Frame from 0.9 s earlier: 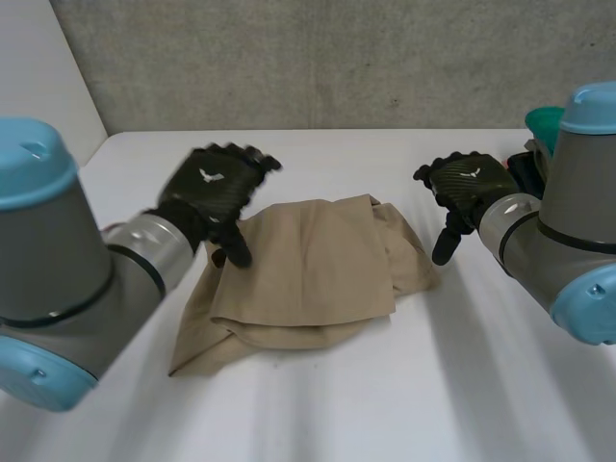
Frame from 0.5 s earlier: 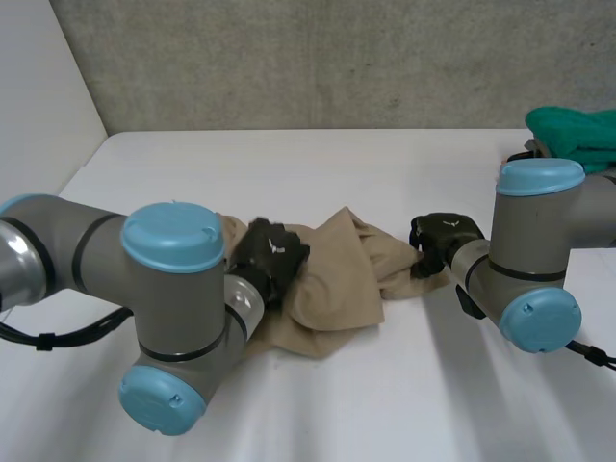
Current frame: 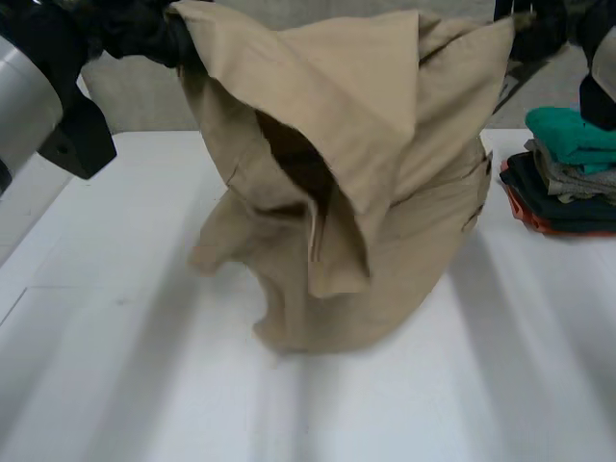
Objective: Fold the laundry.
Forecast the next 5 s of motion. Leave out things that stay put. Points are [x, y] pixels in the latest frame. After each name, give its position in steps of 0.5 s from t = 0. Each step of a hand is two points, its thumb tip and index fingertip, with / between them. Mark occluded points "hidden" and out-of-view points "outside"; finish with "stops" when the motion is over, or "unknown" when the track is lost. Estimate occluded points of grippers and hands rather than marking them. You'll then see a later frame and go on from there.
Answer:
tan shorts: [346, 169] [332, 218] [327, 230] [322, 242] [318, 245] [313, 254] [321, 266] [334, 206] [330, 172] [336, 315] [334, 290]
left robot hand: [183, 50]/[173, 19] [221, 119]/[203, 34] [249, 218]/[243, 159] [277, 316]/[284, 285] [253, 280]/[269, 249] [228, 279]/[252, 244] [227, 287]/[253, 252] [219, 161]/[239, 135] [192, 187]/[224, 157] [178, 434]/[244, 371] [228, 268]/[253, 236]
right robot hand: [510, 53]/[512, 24] [424, 116]/[429, 19] [436, 188]/[427, 121] [448, 260]/[425, 222] [439, 304]/[409, 249] [441, 325]/[407, 266] [462, 286]/[427, 251] [463, 183]/[433, 145] [468, 189]/[436, 144] [507, 384]/[447, 343] [470, 325]/[437, 269]

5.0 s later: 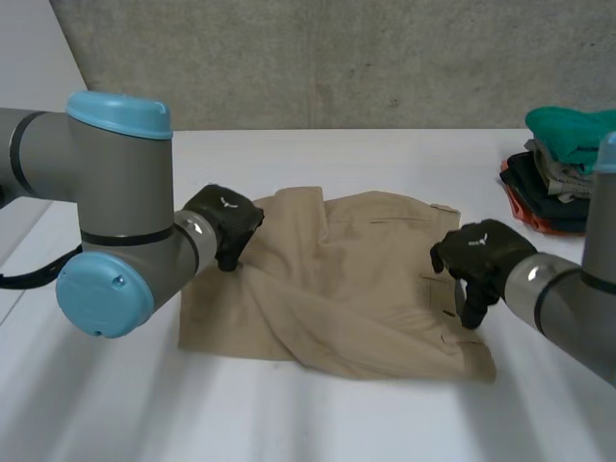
tan shorts: [334, 290] [334, 312] [334, 316] [334, 303] [334, 291] [340, 266] [392, 254] [402, 252] [402, 251] [341, 114] [317, 147]
left robot hand: [228, 268]/[253, 236] [223, 301]/[253, 264] [188, 385]/[239, 311] [192, 389]/[238, 323] [198, 381]/[237, 322] [205, 327]/[237, 295] [195, 179]/[213, 153] [256, 309]/[281, 240] [288, 305]/[297, 267] outside [203, 294]/[221, 263]
right robot hand: [470, 325]/[437, 269] [469, 386]/[426, 336] [482, 387]/[446, 337] [474, 384]/[437, 333] [462, 377]/[426, 324] [473, 326]/[439, 290] [485, 176]/[465, 153] [478, 156]/[462, 134] [478, 151]/[462, 130] outside [447, 274]/[425, 245]

